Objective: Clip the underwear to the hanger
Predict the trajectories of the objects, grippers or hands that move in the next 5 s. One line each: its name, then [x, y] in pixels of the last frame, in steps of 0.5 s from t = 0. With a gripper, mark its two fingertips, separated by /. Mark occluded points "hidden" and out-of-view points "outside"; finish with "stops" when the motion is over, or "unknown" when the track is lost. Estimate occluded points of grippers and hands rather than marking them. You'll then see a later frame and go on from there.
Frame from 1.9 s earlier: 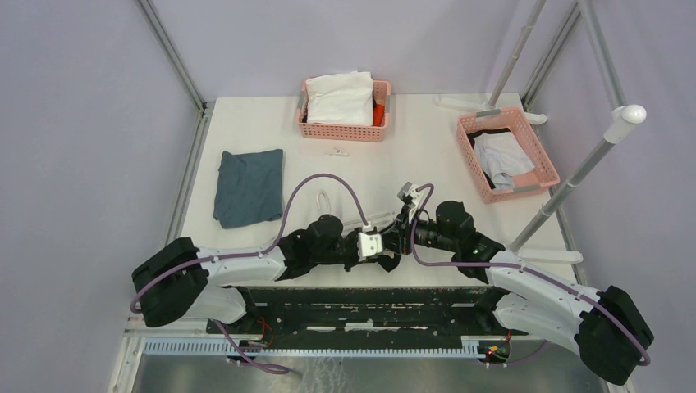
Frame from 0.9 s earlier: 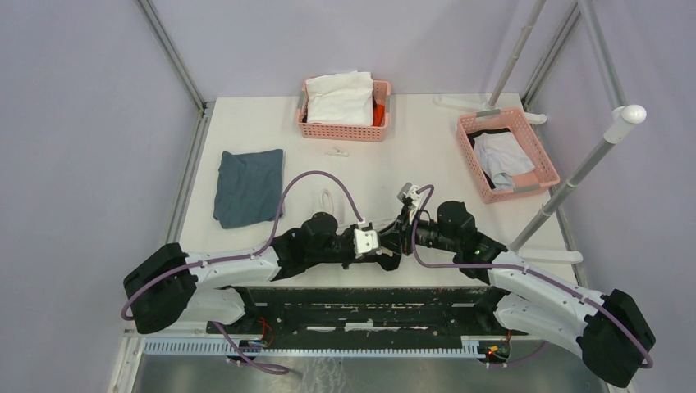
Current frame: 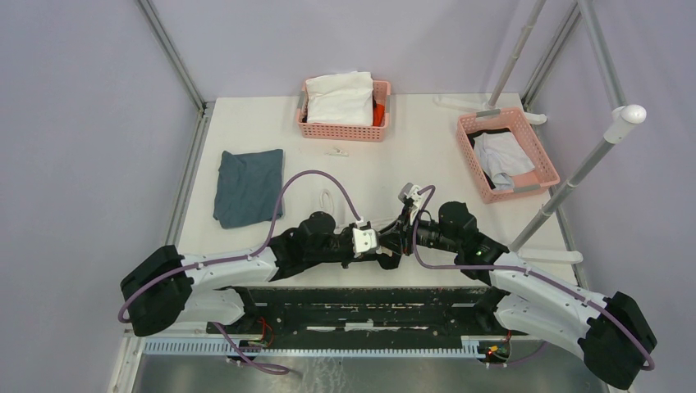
white clip hanger: [339, 241] [339, 241] [339, 241] [339, 241] [339, 238] [338, 234] [337, 235] [336, 236] [335, 234] [341, 222] [359, 202]
black underwear: [346, 255] [345, 255] [344, 255] [344, 255] [342, 257] [340, 258] [339, 259] [338, 259] [338, 259] [338, 256] [344, 237]
robot's left gripper: [378, 249]/[378, 249] [377, 250]/[377, 250] [375, 250]/[375, 250] [375, 249]/[375, 249] [374, 249]/[374, 249] [364, 247]/[367, 257] [350, 230]/[361, 246] [313, 214]/[330, 214] [321, 218]/[326, 218] [328, 206]/[328, 206] [350, 173]/[350, 173]
robot's right gripper: [373, 239]/[375, 236] [373, 240]/[375, 236] [373, 240]/[375, 237] [371, 245]/[376, 235] [370, 248]/[379, 231] [374, 244]/[386, 226] [386, 230]/[405, 216] [393, 229]/[415, 218] [393, 229]/[415, 219] [395, 230]/[417, 220] [406, 219]/[426, 200]

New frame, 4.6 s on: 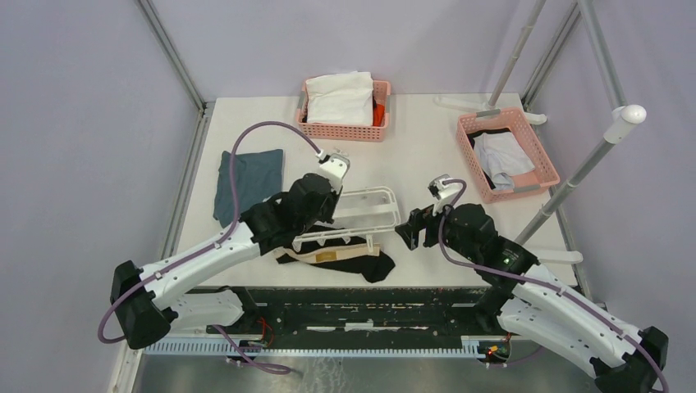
white clip hanger: [345, 216] [364, 197] [375, 203] [377, 222] [375, 229] [377, 241] [381, 250] [382, 252] [378, 255] [373, 211] [374, 198]
black underwear: [337, 254] [346, 230] [352, 227] [357, 236] [362, 242] [365, 256] [367, 269] [367, 270] [363, 271] [353, 238] [355, 226]
robot's left gripper: [334, 198]/[334, 198] [358, 168]/[358, 168] [372, 192]/[372, 192] [371, 210]/[371, 210] [368, 217]/[368, 217] [363, 234]/[363, 234] [365, 241]/[365, 241] [364, 239]/[364, 239] [365, 218]/[363, 236] [348, 153]/[367, 174] [353, 144]/[373, 146]
robot's right gripper: [396, 227]/[418, 216] [412, 219]/[430, 195] [394, 219]/[404, 196] [375, 226]/[378, 202] [373, 229]/[375, 206] [377, 242]/[378, 216] [372, 253]/[368, 230] [368, 250]/[366, 242] [363, 238]/[363, 238] [373, 193]/[373, 193] [378, 176]/[378, 176]

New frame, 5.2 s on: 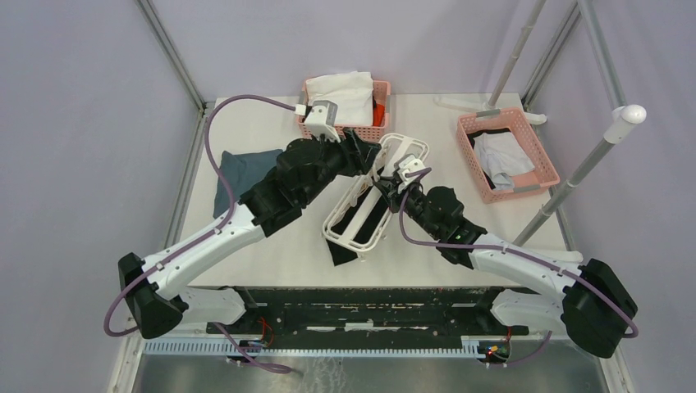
white clip hanger: [375, 193] [374, 189] [373, 190] [370, 194] [368, 197] [367, 199] [367, 198] [369, 194] [434, 139] [506, 88] [547, 62]
black underwear: [357, 220] [357, 218] [357, 217] [355, 220] [354, 222] [352, 224] [353, 223] [353, 220] [413, 161] [495, 115] [541, 96]
robot's left gripper: [362, 143]/[379, 145] [367, 153]/[381, 154] [375, 158]/[375, 158] [370, 162]/[370, 162] [367, 163]/[367, 163] [367, 167]/[367, 167] [364, 167]/[364, 167] [349, 149]/[368, 152] [323, 157]/[344, 162] [306, 166]/[328, 171] [307, 167]/[329, 172]
robot's right gripper: [377, 177]/[377, 177] [377, 173]/[377, 173] [373, 176]/[375, 174] [366, 181]/[373, 173] [363, 181]/[371, 172] [362, 185]/[369, 177] [364, 184]/[366, 182] [368, 179]/[368, 179] [435, 127]/[435, 127] [514, 68]/[514, 68] [548, 53]/[548, 53]

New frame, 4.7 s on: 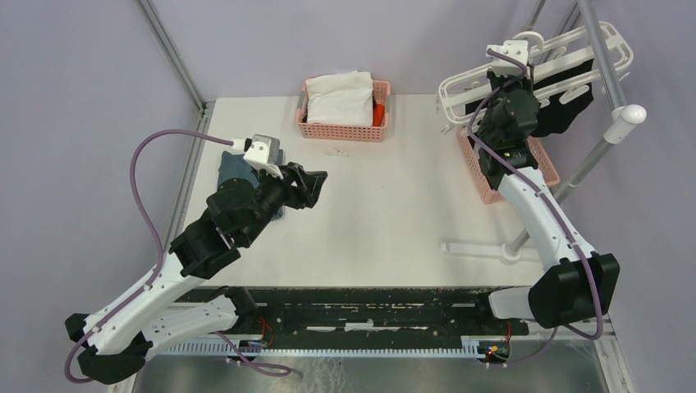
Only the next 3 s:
white clip hanger: [535, 72] [559, 53] [570, 42] [578, 41] [579, 46] [573, 51] [567, 57]
black underwear: [535, 103] [547, 89] [549, 78] [543, 79] [536, 86] [528, 91] [520, 96]
robot's left gripper: [304, 166]/[326, 171] [309, 167]/[331, 172] [309, 167]/[331, 172] [309, 167]/[331, 173] [307, 168]/[329, 174] [302, 173]/[329, 179] [286, 177]/[315, 182]
robot's right gripper: [531, 63]/[531, 63] [564, 39]/[564, 39] [571, 25]/[571, 25] [589, 20]/[589, 20] [576, 36]/[584, 39] [569, 45]/[607, 59] [513, 92]/[553, 99]

